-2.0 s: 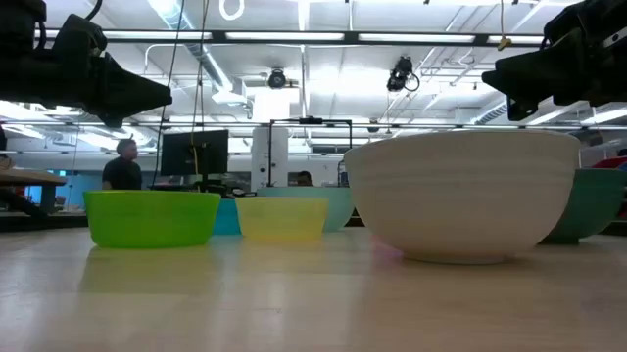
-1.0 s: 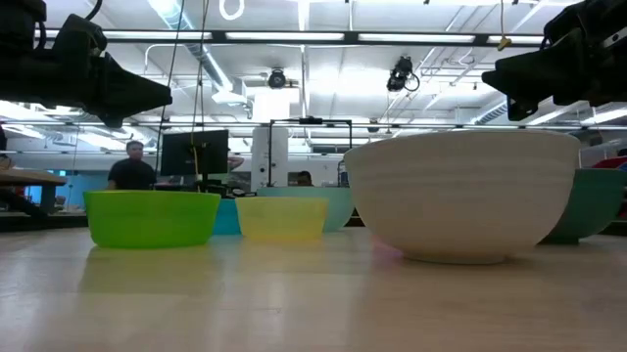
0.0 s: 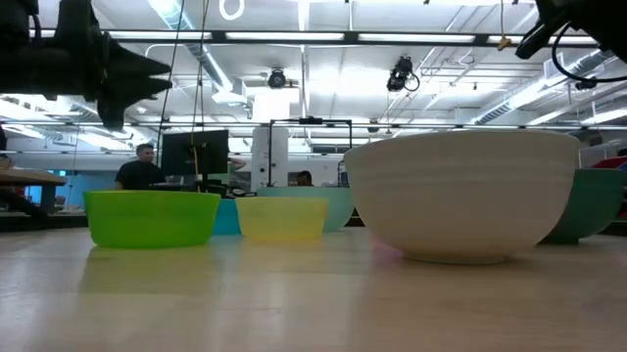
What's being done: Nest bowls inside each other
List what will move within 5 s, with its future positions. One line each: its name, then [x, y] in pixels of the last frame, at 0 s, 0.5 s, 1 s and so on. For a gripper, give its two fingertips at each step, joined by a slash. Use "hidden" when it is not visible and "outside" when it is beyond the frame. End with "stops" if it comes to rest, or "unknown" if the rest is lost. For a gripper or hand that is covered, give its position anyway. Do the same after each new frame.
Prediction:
large beige bowl: [461, 196] [461, 196] [461, 196] [461, 196] [461, 196] [461, 196] [482, 194] [405, 130] [317, 117] [303, 164] [307, 203]
robot's left gripper: [170, 79]/[168, 64] [161, 41]/[157, 22] [191, 43]/[189, 29] [225, 66]/[217, 60] [217, 48]/[208, 38] [212, 41]/[203, 30] [229, 33]/[227, 25] [251, 4]/outside outside outside outside
robot's right gripper: outside outside [436, 15]/[435, 30] [427, 81]/[431, 87] [472, 121]/[475, 133] [475, 174]/[476, 177] [466, 192]/[467, 192] [427, 130]/[427, 130] [324, 110]/[324, 110] [326, 162]/[327, 162] [364, 161]/[371, 161]

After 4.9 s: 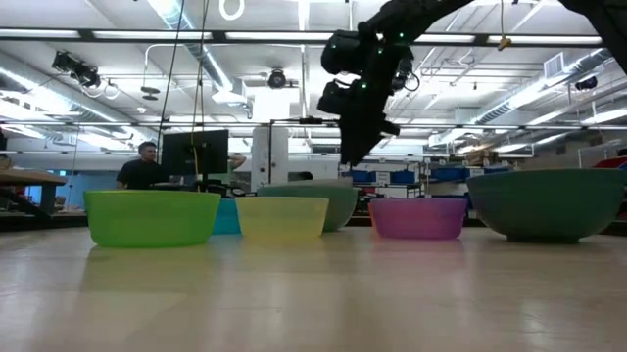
large dark green bowl: [547, 205] [547, 205] [547, 205] [547, 205] [453, 183] [360, 160] [306, 162] [310, 187] [310, 189] stops
robot's left gripper: outside [184, 14]/outside [187, 15]/outside [189, 13]/outside [189, 13]/outside outside outside outside outside [195, 1]/outside [191, 9]/outside
robot's right gripper: [345, 163]/[353, 165] [469, 99]/[473, 99] [551, 164]/[557, 164] [563, 201]/[570, 199] [563, 194]/[564, 194] [362, 119]/[362, 119] [328, 170]/[328, 170] [341, 151]/[351, 154] [340, 134]/[349, 136] [331, 165]/[340, 166] [377, 138]/[384, 138]

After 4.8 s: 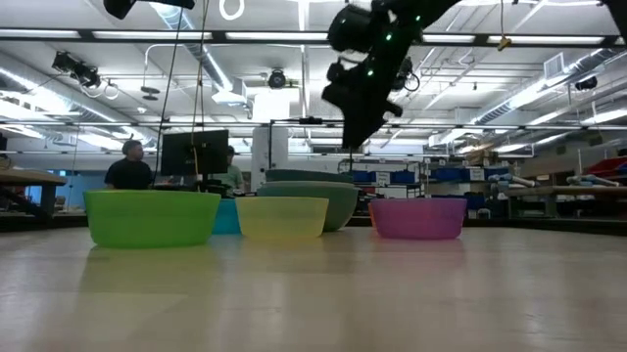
small orange bowl: [402, 217] [402, 217] [402, 217] [402, 217] [404, 217] [404, 206] [371, 160] [329, 155] hidden hidden hidden
robot's left gripper: [194, 4]/outside [190, 11]/outside [190, 11]/outside [190, 11]/outside [190, 11]/outside [190, 11]/outside [190, 11]/outside [190, 11]/outside [190, 11]/outside [189, 13]/outside [171, 40]/[180, 27]
robot's right gripper: [346, 148]/[353, 148] [399, 160]/[405, 162] [387, 184]/[395, 187] [385, 200]/[395, 201] [389, 211]/[398, 212] [397, 215]/[397, 215] [350, 146]/[350, 146] [303, 126]/[303, 126] [294, 140]/[302, 145] [394, 154]/[401, 156] [441, 181]/[449, 183]

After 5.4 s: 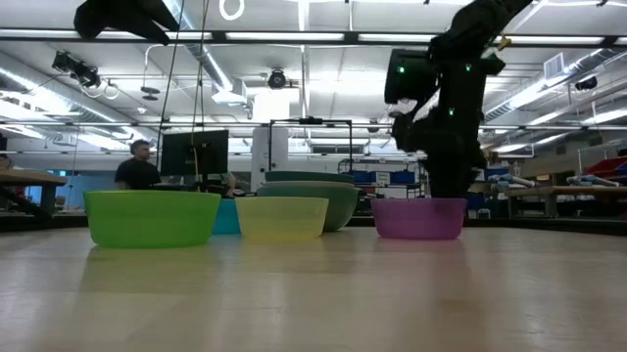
small purple bowl: [418, 218] [430, 208] [325, 109] [317, 116] [315, 177] hidden hidden hidden hidden hidden hidden
small blue bowl: [218, 216] [218, 216] [218, 216] [218, 216] [218, 216] [218, 216] [218, 216] [218, 216] [224, 203] [252, 148] [290, 154]
small yellow bowl: [282, 218] [282, 218] [282, 218] [282, 218] [282, 218] [282, 218] [282, 218] [283, 218] [288, 218] [298, 218] [298, 218]
robot's left gripper: [170, 41]/[178, 29] [169, 43]/[177, 31] [170, 41]/[179, 30] [170, 40]/[179, 30] [169, 42]/[178, 31] [159, 60]/[168, 49] [154, 141]/[169, 143] [171, 197]/[185, 201] [186, 219]/[188, 219] [234, 132]/[234, 132] [271, 155]/[274, 155]
robot's right gripper: [438, 214]/[446, 214] [447, 221]/[447, 221] [339, 122]/[339, 122] [331, 126]/[331, 126] [325, 159]/[331, 162] [332, 136]/[340, 141] [375, 68]/[382, 73] [376, 74]/[383, 78] [372, 87]/[379, 90] [374, 87]/[381, 90] [377, 88]/[384, 92]

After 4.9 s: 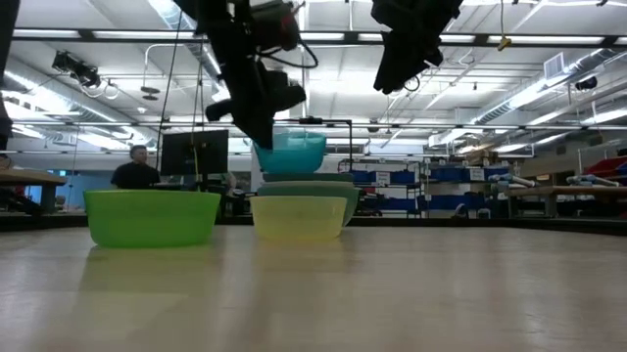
small yellow bowl: [298, 218] [298, 218] [298, 218] [304, 218] [315, 206] [311, 153] [304, 142] [308, 170] [307, 182] stops
robot's left gripper: [269, 151]/[270, 151] [283, 134]/[291, 132] [254, 47]/[260, 42] [191, 49]/[197, 46] [140, 99]/[146, 98] [140, 103]/[147, 101] [163, 95]/[169, 90] [164, 95]/[170, 90] [163, 95]/[170, 90] [124, 127]/[129, 122] [115, 158]/[126, 152]
robot's right gripper: [377, 89]/[384, 92] [377, 89]/[384, 92] [370, 133]/[379, 143] [327, 184]/[340, 194] [337, 213]/[347, 217] [323, 136]/[323, 137] [320, 145]/[321, 145] [322, 146]/[331, 151] [334, 159]/[343, 162] [355, 75]/[362, 80] [396, 58]/[404, 61]

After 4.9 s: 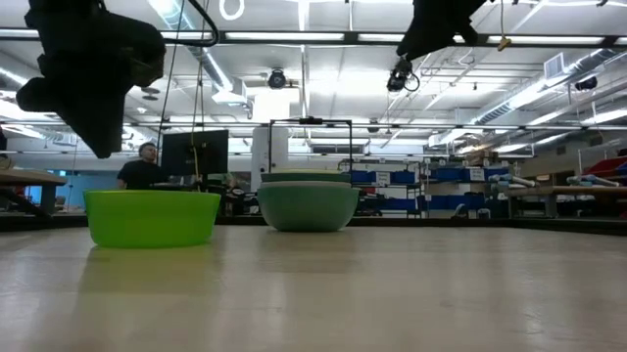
small lime green bowl: [152, 219] [152, 219] [143, 219] [211, 160] [279, 126] [298, 147] [308, 177] stops
robot's left gripper: [107, 156]/[117, 151] [113, 189]/[124, 187] [109, 211]/[117, 212] [188, 154]/[189, 154] [267, 108]/[267, 108] [292, 148]/[296, 146] [287, 129]/[295, 123] [266, 26]/[270, 15] outside outside outside
robot's right gripper: [398, 53]/[406, 57] [382, 82]/[390, 85] [379, 82]/[386, 84] [379, 82]/[386, 84] [380, 83]/[387, 85] [380, 83]/[387, 85] [389, 92]/[397, 93] [381, 81]/[388, 84] outside outside outside

